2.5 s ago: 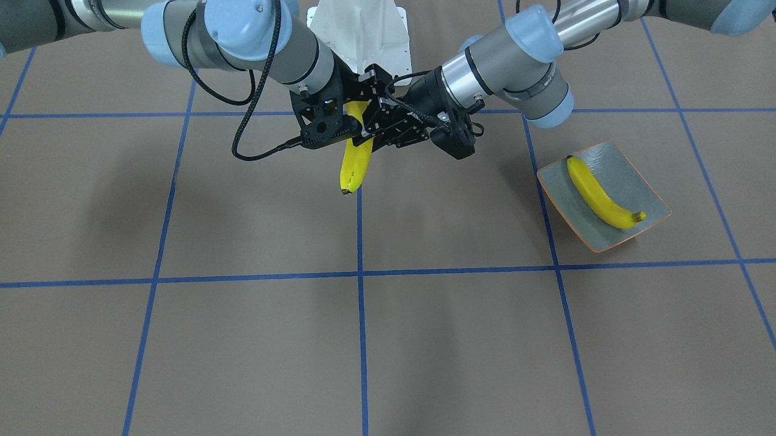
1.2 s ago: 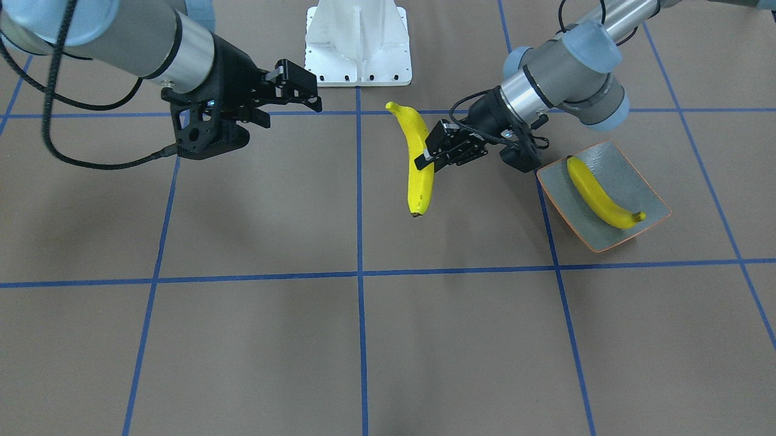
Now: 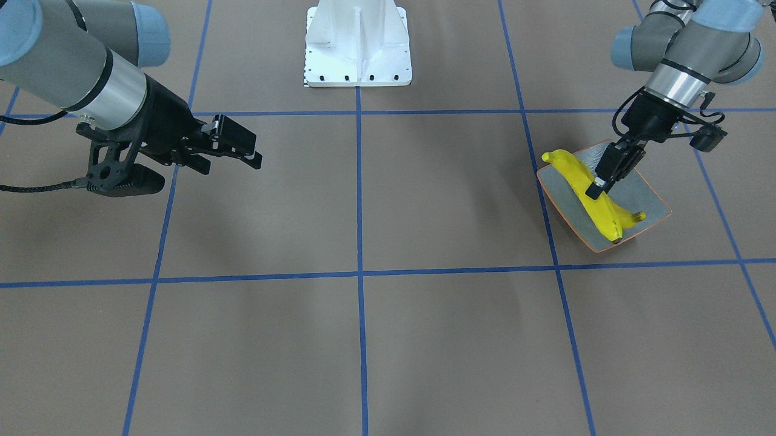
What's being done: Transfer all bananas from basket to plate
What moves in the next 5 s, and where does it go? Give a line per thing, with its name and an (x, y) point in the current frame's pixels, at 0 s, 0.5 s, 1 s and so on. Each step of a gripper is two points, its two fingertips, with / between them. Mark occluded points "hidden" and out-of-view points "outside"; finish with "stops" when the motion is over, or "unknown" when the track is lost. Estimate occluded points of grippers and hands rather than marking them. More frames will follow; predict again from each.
yellow banana: (588, 195) (594, 209) (599, 221) (596, 217) (599, 210) stops
robot's left gripper: (596, 196)/(590, 197) (604, 222)/(597, 224) (609, 223)/(601, 224) (617, 217)/(604, 219) (625, 202)/(603, 204) (672, 213)/(645, 214) (699, 227)/(663, 227) (695, 233)/(658, 232) (690, 237)/(653, 236) (685, 241)/(647, 239) (685, 241)/(646, 239)
robot's right gripper: (261, 165)/(214, 171) (259, 170)/(211, 175) (258, 172)/(211, 177) (257, 173)/(209, 178) (238, 182)/(191, 185) (142, 219)/(89, 223) outside outside outside outside outside

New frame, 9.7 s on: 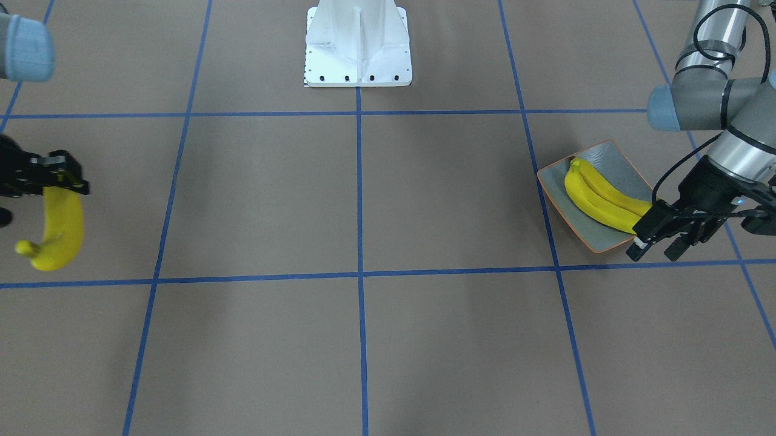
yellow banana: (58, 228) (263, 194) (316, 171) (345, 153) (354, 147) (361, 141) (367, 136) (369, 133) (371, 130) (374, 132) (378, 134)
robot's left gripper: (647, 259)/(612, 258) (553, 245)/(524, 241) (481, 209)/(462, 194) (438, 180)/(423, 160) (406, 165)/(390, 144) (392, 156)/(375, 134) (379, 151)/(362, 129) (373, 150)/(356, 129) (364, 146)/(353, 133) stops
robot's right gripper: (142, 187)/(119, 192) (289, 165)/(268, 170) (343, 134)/(322, 140) (357, 122)/(337, 130) (364, 116)/(344, 124) (368, 112)/(349, 120) (371, 108)/(351, 116) (373, 102)/(354, 111) (374, 100)/(355, 109) (380, 97)/(350, 111) (384, 91)/(340, 110)

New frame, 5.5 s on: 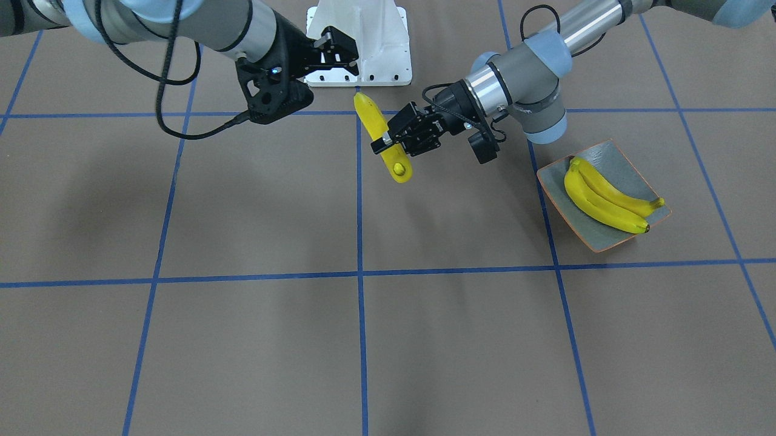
yellow banana: (382, 137) (470, 167) (557, 197) (584, 205) (598, 207) (601, 209) (598, 209) stops
robot's left gripper: (382, 158)/(373, 151) (471, 187)/(464, 182) (557, 211)/(550, 210) (598, 215)/(592, 217) (601, 216)/(594, 219) (601, 216)/(594, 219) (598, 214)/(589, 217) (603, 210)/(589, 216) (619, 203)/(604, 208) (667, 202)/(653, 204) (726, 215)/(700, 216)
robot's right gripper: (356, 73)/(312, 94) (296, 95)/(251, 114) (254, 126)/(208, 139) (247, 140)/(200, 151) (248, 144)/(201, 154) (251, 146)/(205, 156) (253, 148)/(207, 157) (253, 149)/(207, 157) (242, 153)/(196, 161) (161, 187)/(112, 194) (29, 211)/outside

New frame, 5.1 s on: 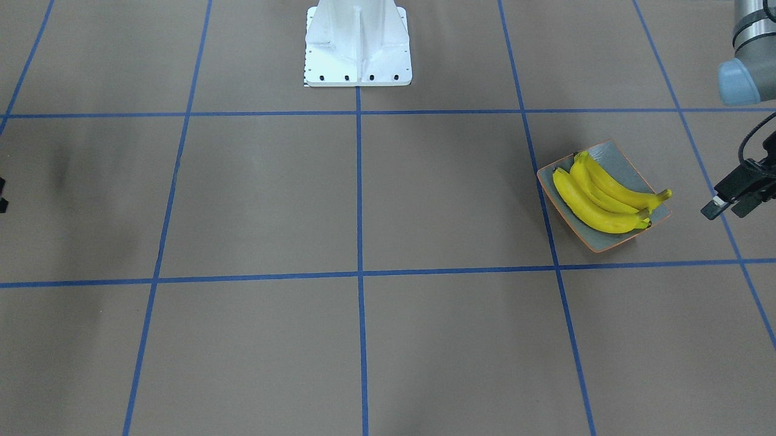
robot's left gripper: (732, 215)/(704, 217) (755, 222)/(720, 222) (754, 222)/(719, 223) (753, 222)/(717, 223) (749, 222)/(714, 222) (745, 222)/(709, 222) (741, 222)/(705, 222) stops
robot's right gripper: (11, 211)/outside outside outside outside outside outside outside outside outside outside outside

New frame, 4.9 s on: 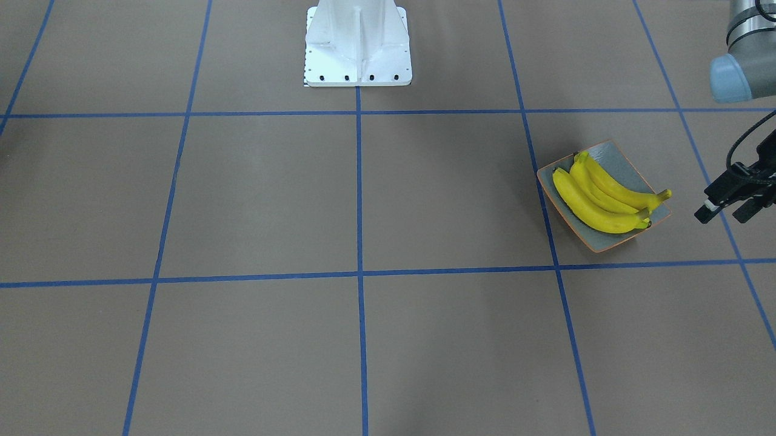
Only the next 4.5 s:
robot's left gripper: (736, 221)/(700, 220) (736, 221)/(700, 220) (736, 221)/(700, 220) (736, 221)/(700, 220) (735, 219)/(699, 219) (732, 220)/(696, 218) (727, 224)/(690, 221) (663, 230)/(631, 227) (544, 213)/(517, 212) (444, 166)/(416, 160)
robot's right gripper: outside outside outside outside outside outside outside (73, 303)/(51, 299) (224, 249)/(205, 244) (283, 193)/(264, 190)

